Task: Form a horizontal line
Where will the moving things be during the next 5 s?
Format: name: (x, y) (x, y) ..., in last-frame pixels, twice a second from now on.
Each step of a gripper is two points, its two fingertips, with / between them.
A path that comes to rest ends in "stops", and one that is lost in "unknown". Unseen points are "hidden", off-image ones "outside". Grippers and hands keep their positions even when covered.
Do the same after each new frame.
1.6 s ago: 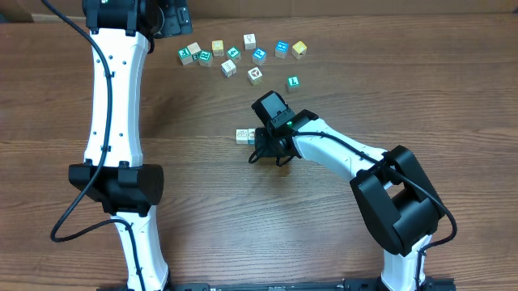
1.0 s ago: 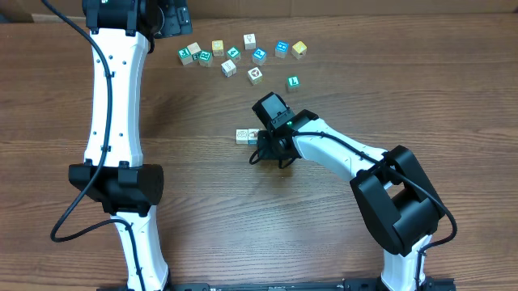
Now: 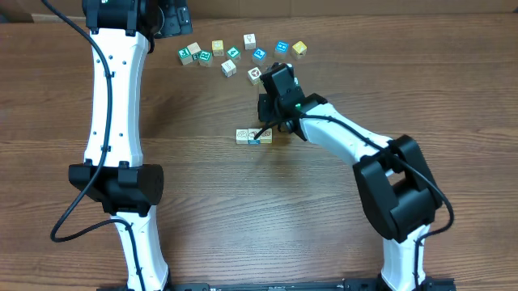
robot's right gripper: (271, 104)/(271, 104) (267, 88)/(267, 88) (266, 81)/(266, 81) (268, 105)/(268, 105) (264, 113)/(264, 113) (266, 117)/(266, 117) (267, 119)/(267, 119) (267, 121)/(267, 121) stops

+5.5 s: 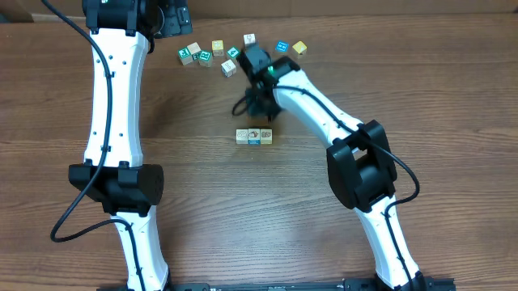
green letter L block: hidden (293, 83) (293, 83) hidden (298, 92) (304, 93) (301, 101) (287, 126) (288, 132) stops
robot's right gripper: (263, 104)/(269, 103) (286, 60)/(309, 57) (287, 77)/(306, 74) (292, 82)/(300, 81) (297, 88)/(303, 87) (308, 83)/(315, 82) (300, 95)/(307, 95) (288, 123)/(294, 123) (289, 129)/(295, 129) stops

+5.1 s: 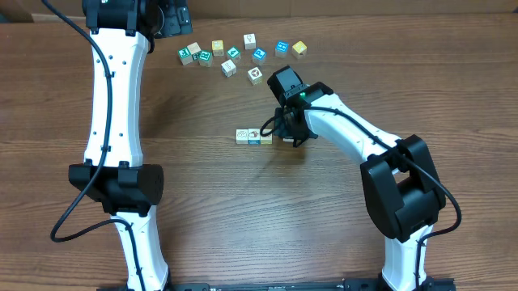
robot's right gripper: (289, 131)/(295, 131) (288, 131)/(295, 132) (284, 132)/(296, 132) (285, 132)/(293, 133) (282, 134)/(294, 135) (280, 125)/(295, 126) (298, 119)/(307, 119) (302, 128)/(302, 128) (293, 132)/(293, 132) (297, 137)/(297, 137) (291, 139)/(291, 139)

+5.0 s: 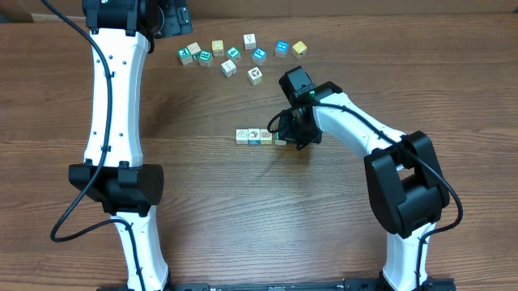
robot's right gripper: (291, 139)/(291, 139) (291, 135)/(291, 135) (290, 134)/(290, 134) (289, 134)/(289, 134) (288, 134)/(289, 134) (289, 135)/(289, 135) (300, 134)/(300, 135) (339, 121)/(343, 122) (354, 112)/(387, 125) stops

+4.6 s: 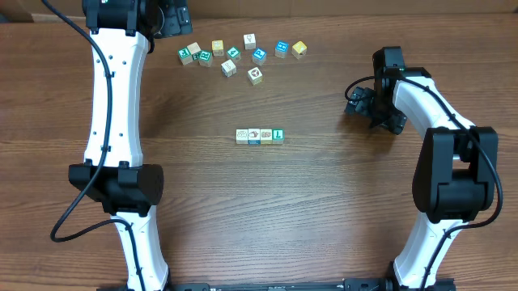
robot's right gripper: (354, 112)/(387, 125) (354, 112)/(387, 125) (361, 92)/(396, 107) (384, 60)/(424, 79) (417, 53)/(463, 75) (427, 55)/(474, 78) (426, 56)/(473, 78) (430, 57)/(478, 79) (437, 69)/(488, 90) (402, 84)/(460, 77) (378, 101)/(440, 81)

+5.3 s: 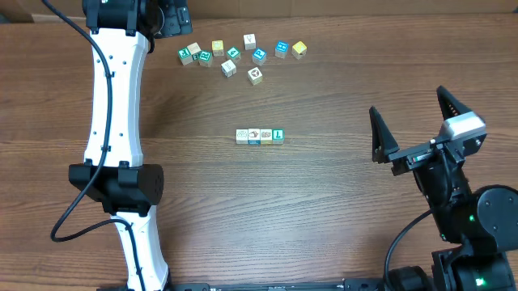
robot's right gripper: (374, 109)/(434, 89) (368, 130)/(423, 112) (363, 156)/(416, 139) (354, 165)/(403, 148) (345, 173)/(387, 157) stops

